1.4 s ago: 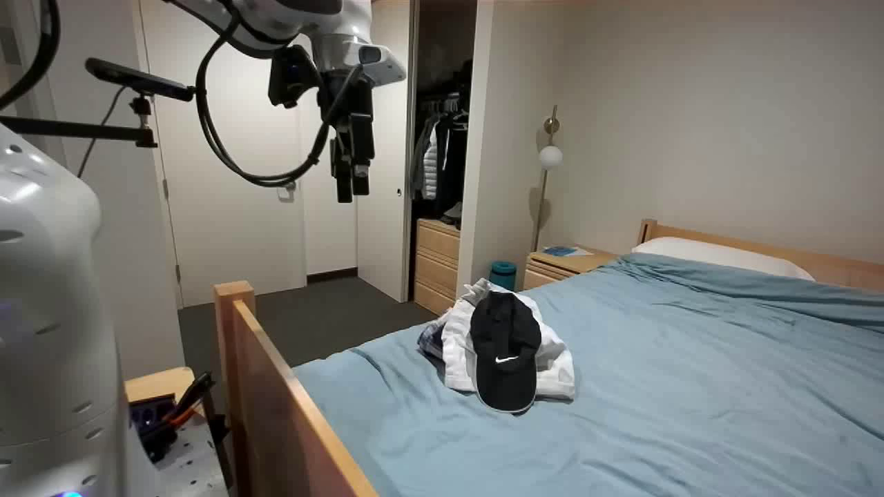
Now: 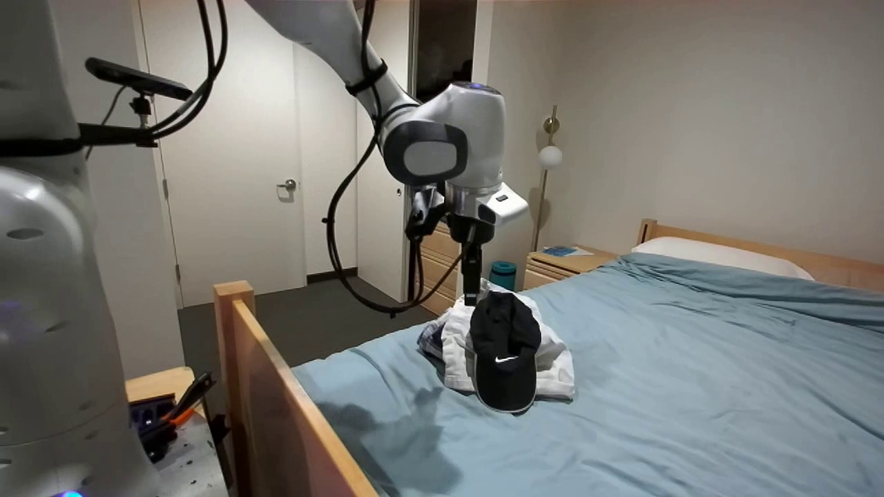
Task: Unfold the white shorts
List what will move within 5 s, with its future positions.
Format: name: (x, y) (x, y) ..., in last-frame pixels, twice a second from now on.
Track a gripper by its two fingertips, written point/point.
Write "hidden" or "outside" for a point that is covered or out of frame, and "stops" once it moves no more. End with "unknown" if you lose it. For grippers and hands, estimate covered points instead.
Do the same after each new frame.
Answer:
gripper: (469, 303)/(469, 275) (463, 301)/(464, 274) (449, 311)/(463, 289) (473, 331)/(495, 309) (485, 345)/(503, 328) (490, 337)/(497, 331) (489, 318)/(493, 313) (473, 314)/(486, 299) (475, 326)/(493, 304) (481, 326)/(490, 315) (483, 322)/(487, 318)

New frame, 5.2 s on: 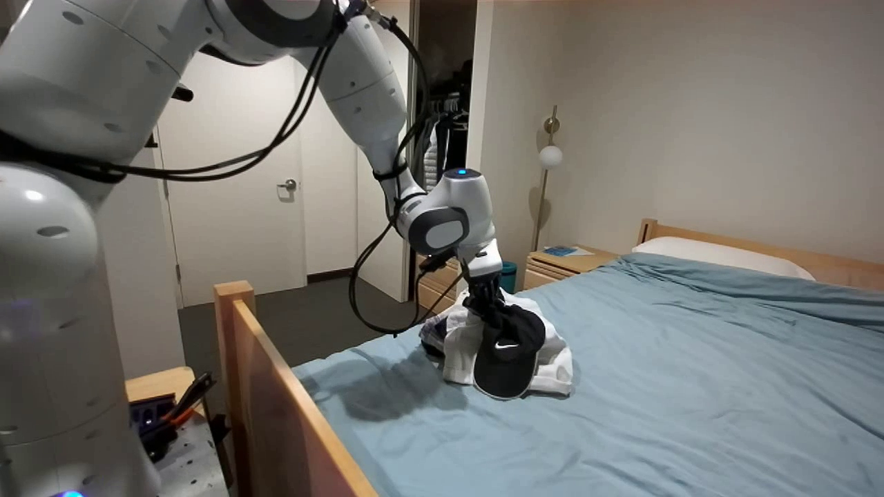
black Nike cap: (510, 349) (523, 367) (536, 384) (538, 388) (520, 362) (503, 335) (502, 306) (557, 304) (600, 312) (571, 334) (554, 347)
white shorts: (504, 348) (510, 362) (517, 377) (520, 393) (519, 414) (518, 431) stops
gripper: (485, 320)/(489, 316) (499, 326)/(503, 322) (508, 340)/(513, 335) (525, 354)/(532, 349) (518, 324)/(525, 319) (489, 295)/(492, 291) (482, 273)/(484, 270) (542, 267)/(544, 264) (590, 266)/(592, 262) (570, 281)/(572, 276) (566, 281)/(575, 270)

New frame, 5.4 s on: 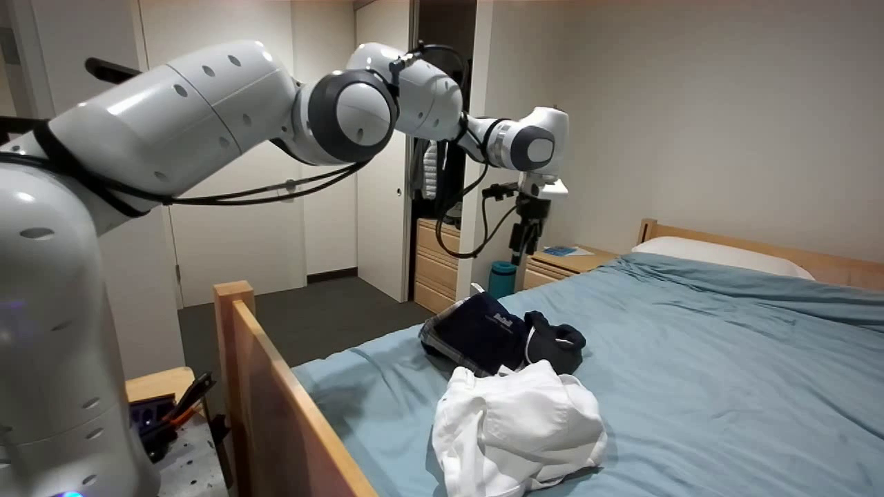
gripper: (518, 265)/(531, 255) (451, 236)/(466, 231) (455, 242)/(467, 235) (461, 275)/(461, 265) (474, 278)/(460, 269) (477, 278)/(455, 270) (475, 278)/(455, 270) (468, 305)/(452, 296) (463, 341)/(450, 328) (465, 348)/(455, 337) (474, 370)/(475, 362)

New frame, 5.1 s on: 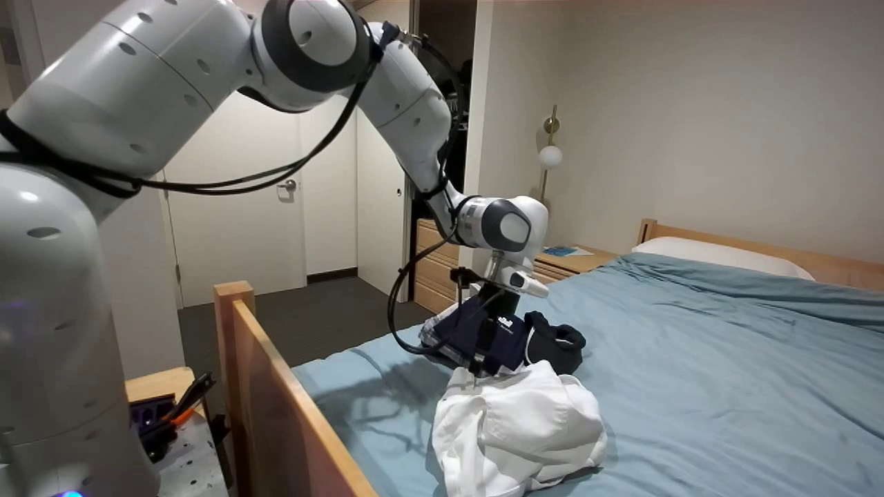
gripper: (474, 372)/(476, 365) (470, 391)/(481, 387) (480, 379)/(487, 379) (486, 371)/(488, 371) (489, 376)/(490, 376) (552, 303)/(553, 303) (556, 245)/(556, 246) (521, 290)/(519, 291) (505, 314)/(502, 318) (497, 330)/(496, 332) (489, 341)/(489, 343)

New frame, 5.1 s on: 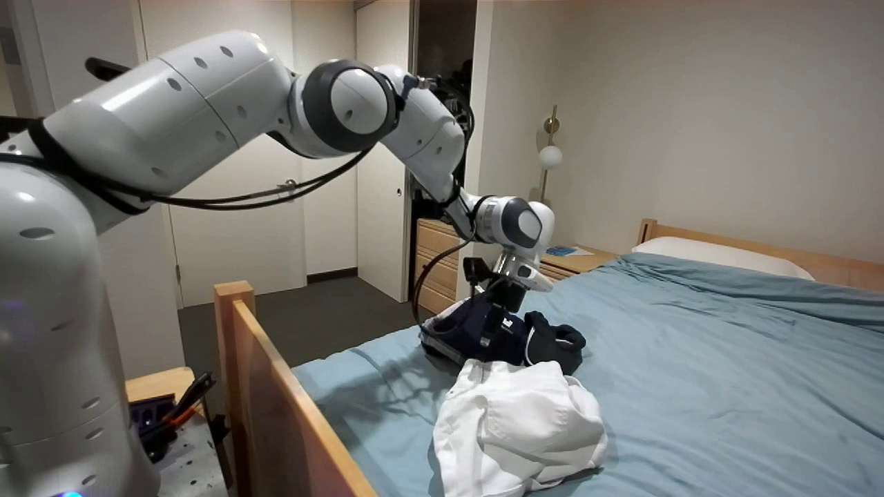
white shorts: (518, 428) (517, 433) (518, 432) (518, 432) (518, 431) (522, 422) (567, 355) (623, 265) (627, 304) (617, 391) (605, 428)
gripper: (480, 356)/(481, 357) (458, 399)/(464, 400) (473, 392)/(481, 394) (480, 384)/(486, 385) (480, 385)/(481, 386) (514, 351)/(514, 351) (581, 263)/(581, 263) (625, 140)/(625, 140) (633, 174)/(633, 174) (613, 288)/(614, 288) (582, 331)/(584, 330)

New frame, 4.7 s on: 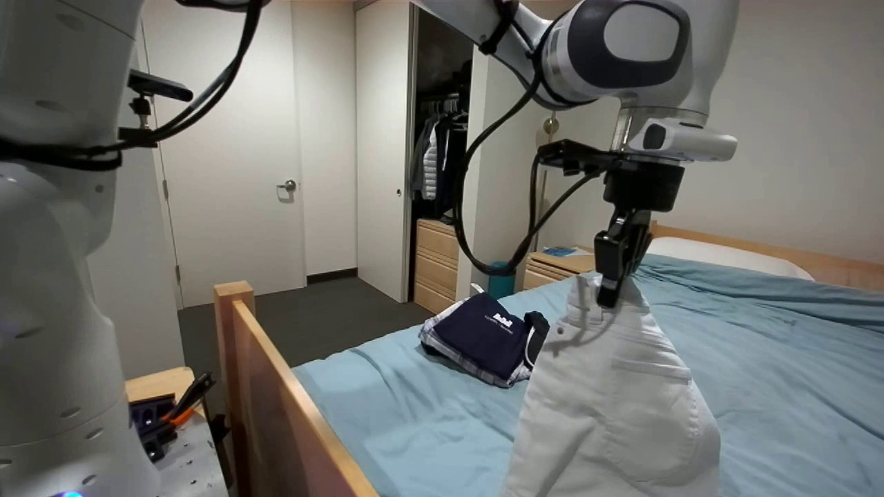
white shorts: (616, 418) (600, 432) (584, 432) (567, 423) (566, 422) (572, 433) (577, 445) (579, 451) stops
gripper: (607, 306)/(608, 305) (563, 334)/(566, 332) (511, 344)/(514, 342) (481, 316)/(483, 315) (483, 322)/(485, 321) (501, 348)/(501, 347) (501, 377)/(501, 376) (506, 404)/(506, 404) (536, 406)/(535, 404) (565, 409)/(560, 411) (569, 415)/(566, 418)

